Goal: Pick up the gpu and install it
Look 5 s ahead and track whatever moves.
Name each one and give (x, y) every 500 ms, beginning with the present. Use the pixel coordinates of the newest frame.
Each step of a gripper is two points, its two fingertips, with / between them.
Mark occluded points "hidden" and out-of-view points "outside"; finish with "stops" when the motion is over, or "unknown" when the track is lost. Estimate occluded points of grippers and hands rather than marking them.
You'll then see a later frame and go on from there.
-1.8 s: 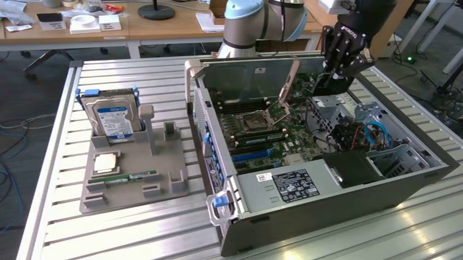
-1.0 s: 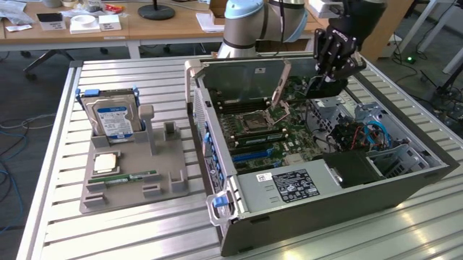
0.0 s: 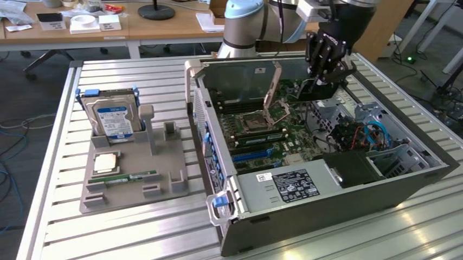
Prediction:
graphics card with metal bracket: (300, 89) (298, 90) (296, 91) (294, 92) (293, 92) (293, 93) (292, 93) stops
gripper: (308, 87)/(311, 92) (306, 88)/(309, 93) (304, 89)/(307, 94) (301, 90)/(305, 95) (301, 91)/(304, 96) (301, 91)/(304, 96) (300, 91)/(303, 97) stops

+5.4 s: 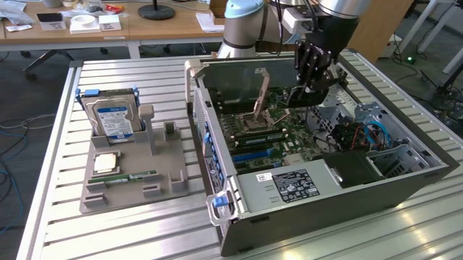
graphics card with metal bracket: (289, 96) (288, 97) (287, 97) (286, 98) (284, 100) (282, 101) (280, 103) (278, 105) (277, 106) stops
gripper: (297, 94)/(300, 99) (296, 95)/(299, 100) (295, 95)/(298, 101) (294, 96)/(297, 101) (293, 97)/(296, 102) (291, 99)/(294, 104) (289, 101)/(292, 106) (286, 102)/(289, 108) (286, 103)/(289, 108) (285, 105)/(288, 110) (283, 106)/(286, 112)

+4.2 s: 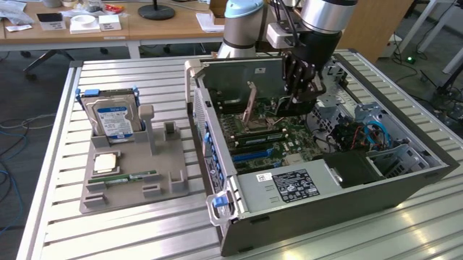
graphics card with metal bracket: (277, 106) (276, 107) (275, 108) (275, 109) (274, 110) (273, 111) (273, 112) (272, 112) (272, 113) stops
gripper: (285, 103)/(288, 108) (284, 105)/(287, 111) (283, 107)/(286, 112) (282, 107)/(285, 113) (281, 108)/(284, 113) (281, 108)/(284, 113) (281, 109)/(283, 114) (280, 110)/(283, 115) stops

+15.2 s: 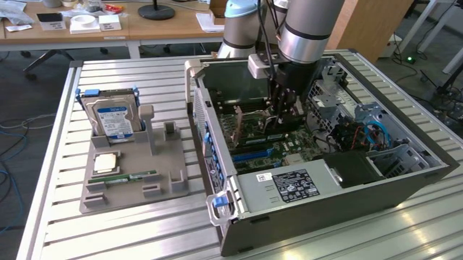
graphics card with metal bracket: (265, 125) (264, 126) (264, 126) (264, 127) (264, 128) (264, 128) (265, 130) (264, 131) (263, 133) stops

